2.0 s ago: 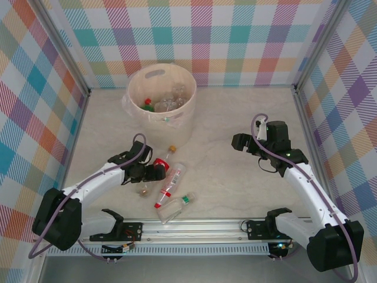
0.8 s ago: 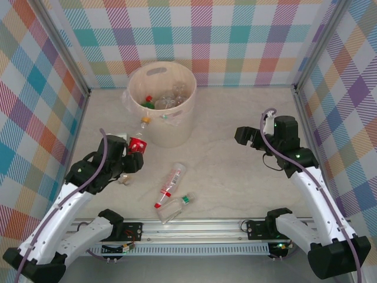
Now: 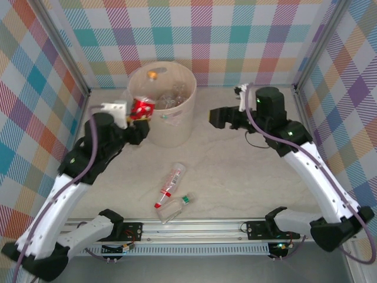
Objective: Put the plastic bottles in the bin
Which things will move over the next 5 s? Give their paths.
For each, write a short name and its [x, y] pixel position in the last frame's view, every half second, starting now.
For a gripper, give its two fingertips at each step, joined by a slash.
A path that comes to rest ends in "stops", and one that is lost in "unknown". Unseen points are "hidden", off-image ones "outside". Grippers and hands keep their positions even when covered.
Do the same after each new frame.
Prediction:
clear bottle with red label and yellow cap: [141, 112] [167, 101] [175, 103] [173, 93] [166, 92] [159, 91] [156, 91] [155, 93] [154, 96] [158, 95] [162, 93]
robot's left gripper: [132, 119]/[145, 120] [159, 106]/[170, 112] [167, 106]/[177, 113] [158, 92]/[178, 102] [111, 83]/[135, 77] [117, 94]/[134, 86] [128, 95]/[142, 88] stops
robot's right gripper: [210, 113]/[227, 111] [179, 84]/[193, 80] [177, 77]/[185, 75] [180, 63]/[186, 62] [182, 37]/[187, 36] [162, 55]/[168, 54] [152, 72]/[157, 71] [150, 73]/[155, 71] [147, 83]/[159, 77] [164, 85]/[176, 80] [170, 81]/[184, 76]

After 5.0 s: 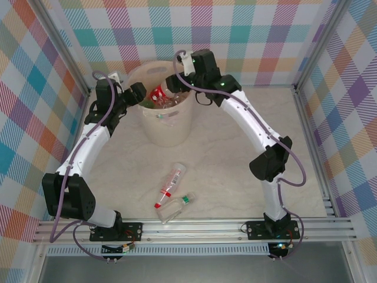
clear bottle with red cap: [171, 185] [171, 185] [171, 185] [171, 185] [170, 185] [179, 164] [191, 152] [201, 145] [201, 143] [206, 134] [214, 119]
robot's left gripper: [129, 93]/[142, 87] [114, 91]/[134, 88] [148, 159]/[166, 165] [162, 180]/[179, 187] [165, 183]/[177, 188] [174, 164]/[182, 169] [197, 149]/[204, 155] [201, 146]/[208, 152] [199, 143]/[206, 150] [200, 137]/[212, 146] [181, 125]/[202, 139]
robot's right gripper: [170, 81]/[184, 75] [195, 89]/[212, 83] [242, 138]/[259, 140] [243, 139]/[262, 143] [241, 152]/[257, 157] [235, 155]/[247, 160] [217, 143]/[225, 144] [210, 130]/[221, 132] [209, 127]/[218, 128] [214, 125]/[222, 126] [227, 112]/[235, 113]

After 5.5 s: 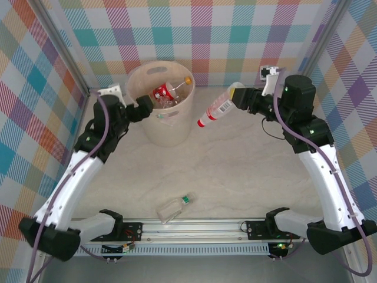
clear bottle with red cap: [221, 104] [199, 84] [170, 71] [156, 75] [154, 81] stops
clear square bottle with green neck band: [174, 208] [174, 208] [174, 208] [174, 208] [174, 208] [174, 208] [174, 208] [175, 207] [178, 193] [184, 171] [191, 155]
robot's left gripper: [126, 105]/[147, 99] [126, 103]/[144, 94] [113, 94]/[129, 83] [124, 97]/[136, 89] [121, 96]/[137, 88] [138, 122]/[158, 127] [165, 191]/[180, 206] [163, 204]/[177, 219] [166, 201]/[175, 210] [175, 163]/[186, 169] [185, 159]/[195, 165]
robot's right gripper: [232, 91]/[240, 91] [205, 75]/[213, 74] [172, 42]/[180, 40] [161, 67]/[172, 65] [166, 66]/[183, 61] [208, 116]/[227, 114] [226, 150]/[244, 153] [228, 150]/[246, 153] [229, 152]/[247, 155] [209, 150]/[221, 154] [197, 142]/[205, 144]

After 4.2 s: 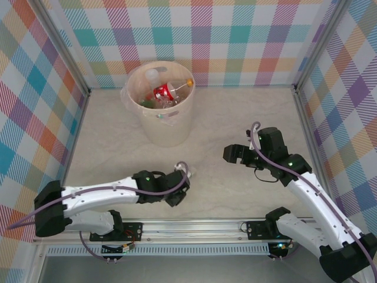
clear square bottle with green neck band: [180, 186] [187, 161] [193, 154] [194, 144] [185, 103] [153, 80] [143, 87] [142, 93] stops
robot's left gripper: [170, 185]/[179, 193] [179, 160]/[189, 167] [188, 157]/[197, 164] [180, 148]/[199, 160] [105, 102]/[127, 95] [121, 100]/[133, 90] [122, 95]/[131, 88] [125, 97]/[132, 90] [125, 96]/[131, 91] [121, 95]/[133, 87] [90, 107]/[113, 98]
robot's right gripper: [224, 153]/[240, 156] [200, 147]/[211, 151] [196, 141]/[203, 143] [198, 134]/[203, 135] [194, 87]/[200, 86] [149, 61]/[156, 57] [141, 78]/[148, 74] [138, 83]/[152, 75] [146, 92]/[155, 86] [144, 97]/[154, 90] [211, 92]/[234, 84]

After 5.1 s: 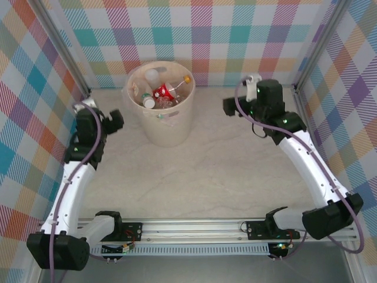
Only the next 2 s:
robot's left gripper: [91, 122]/[114, 113] [103, 148]/[123, 141] [112, 142]/[131, 137] [116, 143]/[136, 139] [116, 142]/[136, 139]
robot's right gripper: [226, 101]/[249, 96] [246, 150]/[266, 149] [242, 140]/[262, 137] [249, 138]/[269, 137] [249, 136]/[269, 136]

